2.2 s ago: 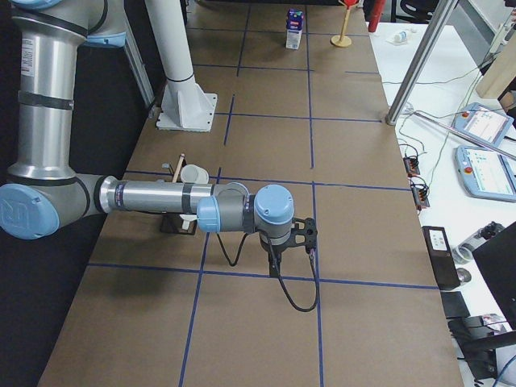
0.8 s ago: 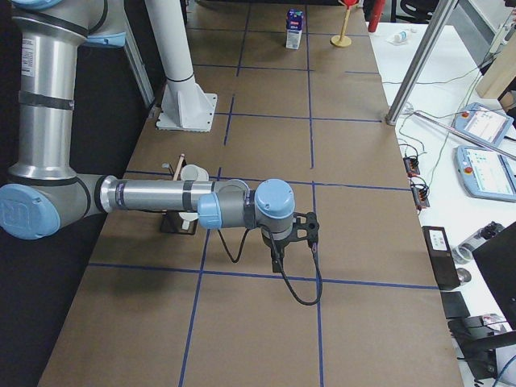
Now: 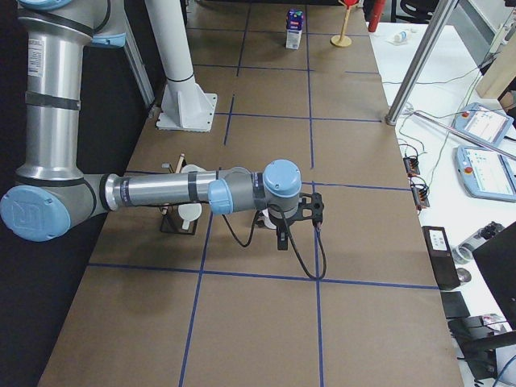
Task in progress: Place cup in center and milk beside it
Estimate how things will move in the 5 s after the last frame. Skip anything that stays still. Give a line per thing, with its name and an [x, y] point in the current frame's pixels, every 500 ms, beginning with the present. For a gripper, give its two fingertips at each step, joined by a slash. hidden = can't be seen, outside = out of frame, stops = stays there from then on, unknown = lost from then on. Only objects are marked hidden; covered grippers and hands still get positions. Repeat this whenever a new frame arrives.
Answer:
white cup with dark handle: [274, 215] [274, 215] [274, 215] [274, 215] [274, 215] [281, 197] [289, 174] [296, 150] [302, 124] [303, 115] [301, 115]
robot's right gripper: [283, 217]/[283, 244] [281, 205]/[280, 230] [275, 206]/[273, 229] [274, 212]/[273, 233] [274, 216]/[273, 232] [276, 218]/[275, 220] [286, 188]/[286, 189] [298, 135]/[298, 137] [300, 120]/[300, 120] [299, 115]/[298, 116] [295, 115]/[294, 116]

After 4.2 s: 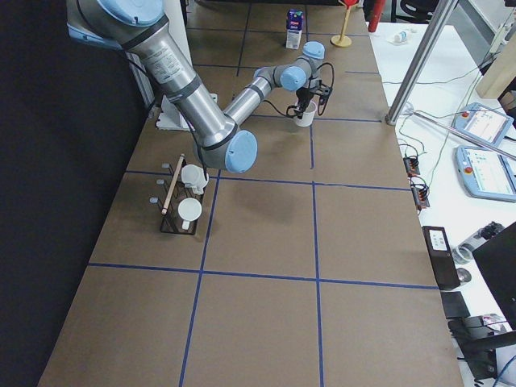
robot's left gripper: outside outside outside outside outside outside outside/[295, 7] [298, 5]/[297, 12] [297, 10]/[295, 17] stops
robot's right gripper: [300, 117]/[300, 118] [297, 115]/[296, 116] [295, 115]/[293, 117] [298, 108]/[290, 119] [308, 103]/[299, 116] [312, 111]/[304, 127] [314, 117]/[308, 134] [317, 121]/[311, 139] [320, 127]/[314, 147] [320, 130]/[314, 150] [313, 151]/[313, 173]

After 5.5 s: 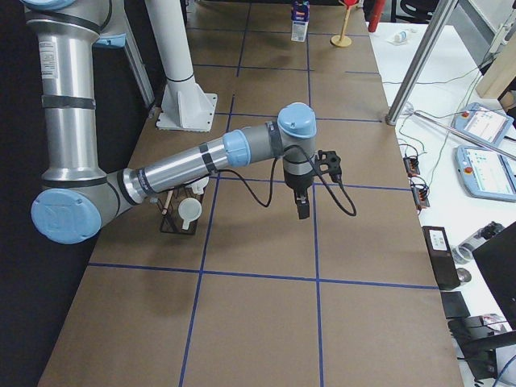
blue and white milk carton: [300, 22] [298, 38] [297, 53] [296, 68] [297, 78] [297, 87] [297, 92] stops
robot's left gripper: [301, 6]/[301, 10] [303, 13]/[304, 17] [296, 39]/[297, 43] [299, 54]/[301, 58] [302, 69]/[304, 74] [299, 75]/[301, 79] [299, 76]/[301, 83] [300, 71]/[304, 82] [301, 51]/[304, 62] [302, 24]/[303, 34] [300, 2]/[299, 12]
robot's right gripper: [299, 190]/[304, 214] [282, 224]/[286, 252] [284, 233]/[287, 262] [281, 239]/[283, 269] [281, 240]/[283, 269] [282, 239]/[284, 268] stops

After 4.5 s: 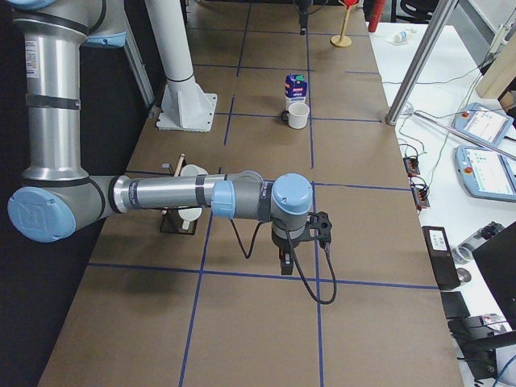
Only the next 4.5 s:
robot's left gripper: [302, 25]/[304, 36] [300, 3]/[299, 13] outside outside outside outside stops

